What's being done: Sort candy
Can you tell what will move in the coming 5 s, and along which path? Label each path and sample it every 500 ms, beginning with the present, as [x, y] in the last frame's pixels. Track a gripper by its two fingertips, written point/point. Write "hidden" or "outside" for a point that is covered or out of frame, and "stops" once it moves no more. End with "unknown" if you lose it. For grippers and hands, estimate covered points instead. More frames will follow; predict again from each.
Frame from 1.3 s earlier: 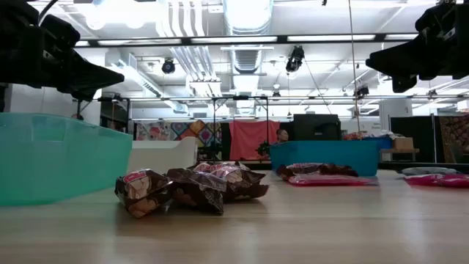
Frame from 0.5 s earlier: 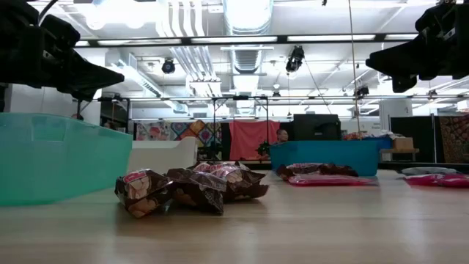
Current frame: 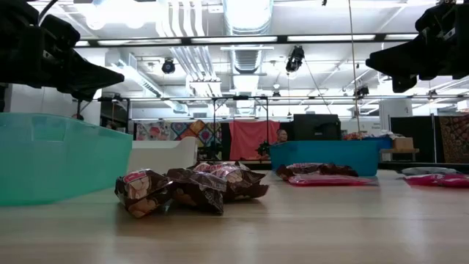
robot's left gripper: [122, 80]/[122, 80] [122, 80]/[122, 80] [124, 51]/[124, 51] [131, 51]/[131, 51] [154, 65]/[154, 65] [161, 109]/[161, 109] [168, 130]/[169, 130] [171, 146]/[175, 135] [180, 168]/[187, 160] [193, 164]/[200, 157] [189, 177]/[195, 175]

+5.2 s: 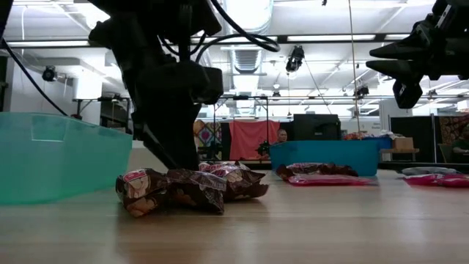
grey candy packet: hidden hidden hidden [195, 84] [163, 68] [137, 117] hidden hidden hidden hidden hidden
robot's left gripper: [188, 182]/[194, 180] [191, 181]/[192, 181] [198, 158]/[198, 158] [204, 82]/[204, 82] [169, 70]/[169, 70] [142, 123]/[142, 123] [138, 135]/[141, 137] [164, 92]/[166, 92] [167, 43]/[163, 38] stops
robot's right gripper: [369, 67]/[367, 74] [369, 67]/[367, 74] [369, 67]/[367, 74] [369, 66]/[367, 74] [369, 55]/[366, 63] [369, 55]/[366, 63] [369, 55]/[366, 63] [362, 67]/[362, 73] [359, 90]/[360, 98] [381, 129]/[387, 133] [420, 148]/[426, 148]

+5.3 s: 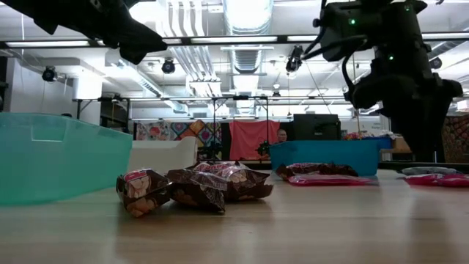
pink candy packet: [429, 180] [430, 179] [431, 179] [408, 170] [359, 127] [313, 109] [277, 64] hidden hidden [264, 0] [252, 5]
robot's left gripper: [165, 47]/[161, 42] [164, 52]/[160, 48] [164, 53]/[161, 48] [164, 52]/[161, 48] [166, 49]/[163, 45] [169, 41]/[166, 36] [179, 33]/[176, 28] [211, 16]/[199, 1] outside outside outside
robot's right gripper: [422, 156]/[433, 153] [406, 175]/[425, 171] [403, 183]/[417, 182] [397, 179]/[398, 179] [363, 128]/[363, 128] [291, 91]/[291, 92] [259, 74]/[259, 74] outside outside outside outside

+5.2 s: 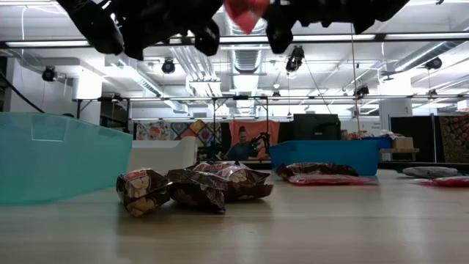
pink candy packet: [245, 10] [233, 62] [245, 65] [249, 64] [252, 90] [263, 172] stops
robot's left gripper: outside [220, 58]/[220, 58] [236, 53]/[236, 53] [237, 48]/[237, 48] [235, 56]/[235, 49] [225, 72]/[227, 65] [230, 77]/[232, 70] [251, 116]/[253, 114] [260, 139]/[264, 139] [265, 159]/[271, 161] [265, 169]/[272, 174]
robot's right gripper: outside/[245, 11] [249, 34]/[252, 49] [247, 46]/[249, 57] [248, 53]/[248, 53] [254, 63]/[254, 63] [295, 109]/[295, 109] [288, 99]/[288, 99] [294, 91]/[294, 91] [298, 94]/[298, 94] [299, 95]/[299, 95] [300, 97]/[300, 97]

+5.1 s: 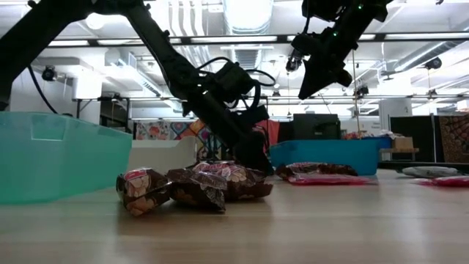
pink candy packet: [263, 172] [259, 160] [249, 111] [244, 64] [247, 60] [255, 63] [285, 94] [306, 127] [304, 140] hidden hidden
robot's left gripper: [265, 169]/[271, 174] [265, 170]/[265, 170] [257, 92]/[257, 92] [243, 50]/[243, 50] [247, 45]/[247, 45] [248, 44]/[247, 42] [238, 57]/[236, 47] [228, 44]/[225, 34] [216, 16]/[211, 4] [215, 16]/[211, 5] [213, 29]/[208, 18]
robot's right gripper: [300, 97]/[300, 97] [298, 96]/[298, 96] [276, 69]/[276, 69] [265, 49]/[264, 51] [253, 51]/[254, 53] [253, 51]/[253, 51] [281, 82]/[281, 82] [306, 127]/[306, 127] [305, 146]/[306, 146] [303, 148]/[309, 151] [295, 138]/[306, 142]

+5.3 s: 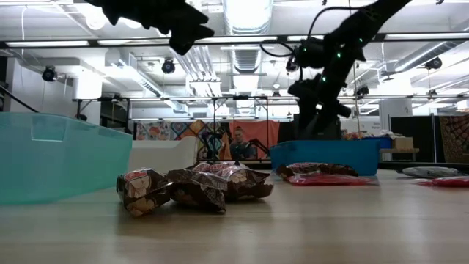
brown snack bag: [234, 183] [234, 183] [234, 183] [234, 183] [234, 183] [234, 183] [234, 183] [238, 182] [247, 179] [256, 160] [261, 125]
robot's left gripper: [211, 33]/[206, 22] [200, 48]/[192, 37] [193, 77]/[186, 72] [195, 57]/[187, 48] [215, 69]/[206, 60] [233, 118]/[215, 122] [240, 146]/[214, 154] [243, 168]/[214, 179] [238, 173]/[219, 181] [237, 169]/[230, 172] [237, 101]/[233, 102]
robot's right gripper: [300, 129]/[311, 133] [296, 105]/[303, 111] [313, 58]/[315, 74] [359, 34]/[346, 61] [401, 18]/[377, 53] outside/[405, 9] outside/[407, 21] outside/[404, 15] outside/[404, 17] outside/[403, 18] outside/[394, 23]

